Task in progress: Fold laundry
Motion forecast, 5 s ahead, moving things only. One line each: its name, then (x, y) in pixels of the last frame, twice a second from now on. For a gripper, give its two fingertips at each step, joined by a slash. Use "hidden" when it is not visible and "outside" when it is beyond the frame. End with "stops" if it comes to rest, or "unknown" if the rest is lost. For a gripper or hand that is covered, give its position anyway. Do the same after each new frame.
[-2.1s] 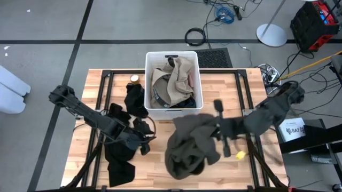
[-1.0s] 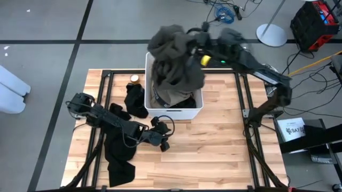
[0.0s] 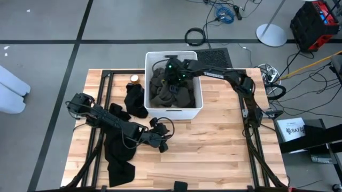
robot's left gripper: (170, 131)/(171, 135) (170, 131)/(171, 135) (170, 131)/(172, 135) (170, 130)/(172, 134) (170, 130)/(172, 134) (170, 135)/(171, 139) (170, 135)/(171, 139) (170, 135)/(171, 139) (167, 154)/(166, 158) (149, 139)/(150, 144) (141, 113)/(142, 117)
robot's right gripper: (170, 84)/(171, 83) (173, 88)/(173, 87) (174, 83)/(176, 74) (176, 70)/(179, 61) (161, 73)/(161, 73) (162, 81)/(162, 81) (163, 67)/(163, 67) (176, 80)/(176, 80) (202, 127)/(202, 127) (200, 169)/(200, 169) (198, 171)/(198, 171)

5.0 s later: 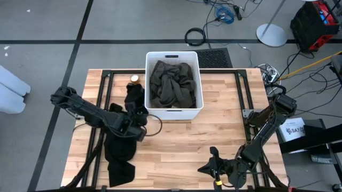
dark grey garment: (172, 85) (175, 86) (185, 90) (187, 91) (188, 90) (165, 90) (165, 90) (165, 90) (168, 87) (171, 82) (173, 79)
white laundry basket: (174, 85) (177, 86) (188, 89) (190, 90) (191, 89) (166, 89) (166, 89) (166, 89) (169, 86) (172, 82) (175, 79)
small black garment with white tag: (136, 100) (139, 101) (152, 109) (154, 112) (156, 113) (142, 118) (142, 118) (143, 118) (151, 119) (162, 119) (168, 119)
robot's left gripper: (141, 113)/(142, 117) (154, 114)/(154, 114) (171, 118)/(171, 118) (173, 128)/(173, 128) (168, 126)/(168, 126) (168, 126)/(168, 126) (160, 120)/(160, 120) (156, 117)/(156, 117) (156, 117)/(156, 118) (156, 118)/(156, 118) (156, 125)/(156, 125)
robot's right gripper: (198, 171)/(198, 171) (197, 171)/(197, 171) (195, 158)/(195, 158) (202, 123)/(202, 123) (210, 108)/(210, 108) (216, 100)/(216, 100) (186, 138)/(186, 138) (175, 125)/(175, 125) (189, 114)/(189, 114) (202, 101)/(202, 101) (190, 126)/(190, 126)

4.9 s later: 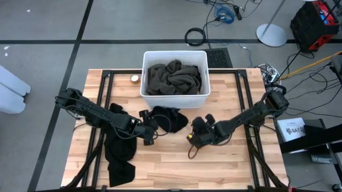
small black garment with white tag: (168, 119) (168, 119) (168, 119) (173, 121) (162, 142) (160, 147) (161, 146) (162, 145) (163, 145) (167, 146) (170, 146)
robot's left gripper: (156, 126)/(156, 126) (146, 115)/(148, 118) (146, 114)/(147, 115) (154, 120)/(154, 120) (148, 149)/(148, 149) (153, 152)/(153, 152) (162, 149)/(162, 149) (163, 147)/(163, 147) (165, 147)/(165, 149) (159, 145)/(159, 146) (161, 145)/(161, 146)
robot's right gripper: (192, 124)/(192, 124) (190, 125)/(190, 125) (190, 125)/(190, 125) (186, 136)/(186, 136) (185, 138)/(185, 138) (168, 150)/(168, 146) (165, 152)/(165, 148) (165, 152)/(165, 148) (164, 149)/(164, 149) (181, 148)/(181, 148) (193, 143)/(193, 143)

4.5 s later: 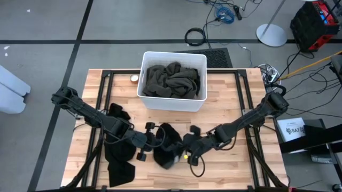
small black garment with white tag: (167, 146) (170, 146) (172, 147) (174, 146) (176, 144) (178, 142) (188, 148) (189, 150) stops
robot's left gripper: (159, 145)/(159, 146) (161, 145)/(161, 146) (163, 151)/(163, 152) (163, 156)/(163, 157) (165, 151)/(164, 152) (168, 149)/(168, 150) (175, 140)/(175, 140) (169, 150)/(169, 151) (170, 148)/(169, 152) (174, 148)/(172, 156) (180, 145)/(180, 154)
robot's right gripper: (181, 148)/(181, 148) (193, 143)/(193, 143) (193, 143)/(193, 143) (193, 143)/(193, 143) (193, 143)/(193, 143) (189, 151)/(189, 151) (190, 151)/(190, 151) (193, 142)/(193, 142) stops

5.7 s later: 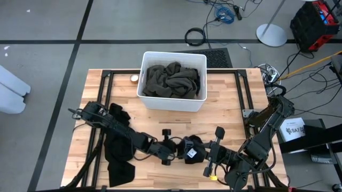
small black garment with white tag: (191, 149) (190, 150) (190, 150) (190, 150) (191, 150) (191, 150) (190, 150) (182, 146) (164, 136) (163, 147) (164, 154)
robot's left gripper: (178, 146)/(178, 146) (171, 153)/(171, 153) (176, 155)/(175, 160) (177, 146)/(176, 156) (179, 145)/(178, 156) (183, 146)/(182, 158) (183, 148)/(183, 152) (171, 142)/(171, 142) (155, 126)/(155, 126) (163, 143)/(163, 143) (168, 148)/(168, 148)
robot's right gripper: (193, 144)/(193, 144) (194, 143)/(194, 143) (194, 143)/(194, 143) (194, 143)/(194, 143) (194, 143)/(194, 143) (193, 143)/(193, 143) (193, 143)/(193, 143) (193, 142)/(193, 142) (182, 131)/(182, 131) (178, 152)/(178, 152) (172, 152)/(172, 151)

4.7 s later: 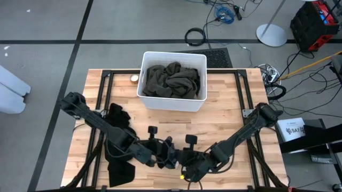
small black garment with white tag: (165, 153) (164, 154) (165, 155) (167, 156) (173, 156) (179, 155) (184, 158) (187, 161) stops
robot's left gripper: (166, 145)/(166, 145) (169, 149)/(169, 149) (169, 153)/(169, 153) (171, 155)/(171, 155) (169, 143)/(168, 148) (155, 118)/(157, 125) (155, 120)/(157, 127) stops
robot's right gripper: (176, 153)/(176, 153) (170, 153)/(170, 152) (169, 154)/(169, 147) (168, 154)/(169, 146) (170, 150)/(170, 150) (180, 138)/(181, 138) (183, 160)/(183, 159) (183, 154)/(183, 150) (184, 154)/(186, 146) (184, 159)/(186, 151) (183, 157)/(184, 156)

